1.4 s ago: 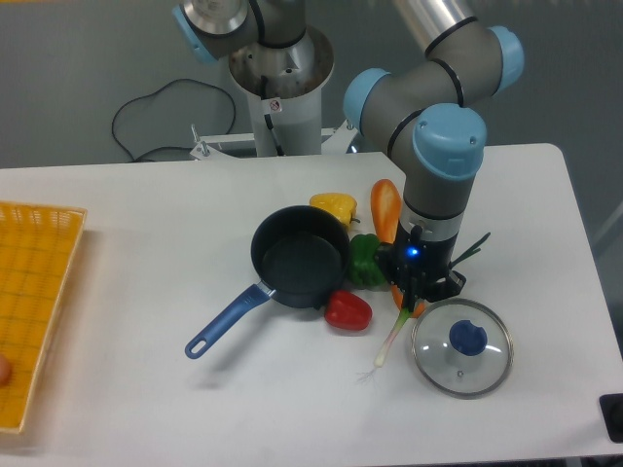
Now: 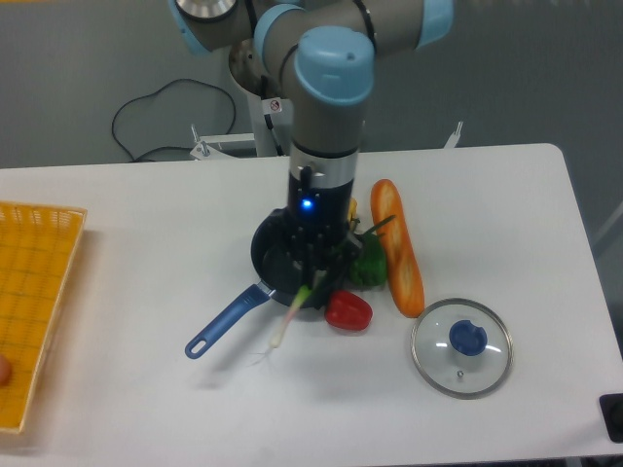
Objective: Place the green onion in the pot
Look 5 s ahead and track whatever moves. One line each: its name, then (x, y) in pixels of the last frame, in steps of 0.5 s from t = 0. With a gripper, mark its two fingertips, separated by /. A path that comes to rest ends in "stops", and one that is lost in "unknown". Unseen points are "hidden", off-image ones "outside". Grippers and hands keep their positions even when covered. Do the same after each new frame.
green onion: (326, 273) (293, 265) (276, 265) (275, 274) (278, 289) (280, 296) (283, 302) (286, 300) (292, 301) (296, 301) (298, 301)
gripper: (310, 282)/(310, 282) (271, 272)/(271, 272) (257, 276)/(257, 276) (259, 286)/(259, 286) (264, 302)/(264, 302) (268, 313)/(268, 313) (272, 316)/(272, 316) (274, 314)/(274, 314) (285, 314)/(285, 314) (286, 316)/(286, 316) (291, 316)/(288, 314)

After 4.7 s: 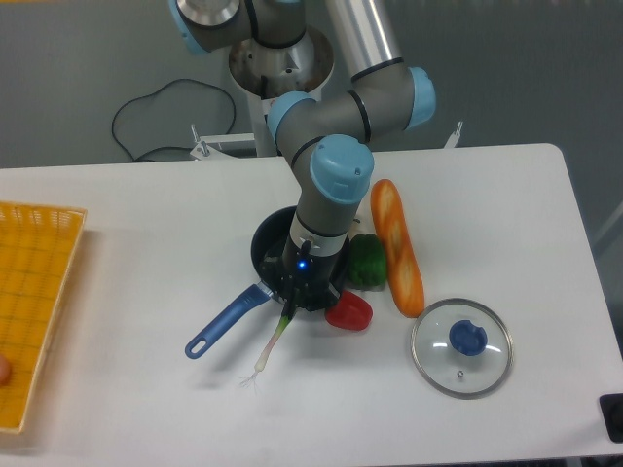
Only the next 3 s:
gripper: (289, 316)/(289, 316) (293, 316)/(288, 314) (301, 319)/(286, 311) (306, 320)/(282, 309) (312, 319)/(287, 308) (337, 315)/(295, 296) (377, 297)/(324, 278)

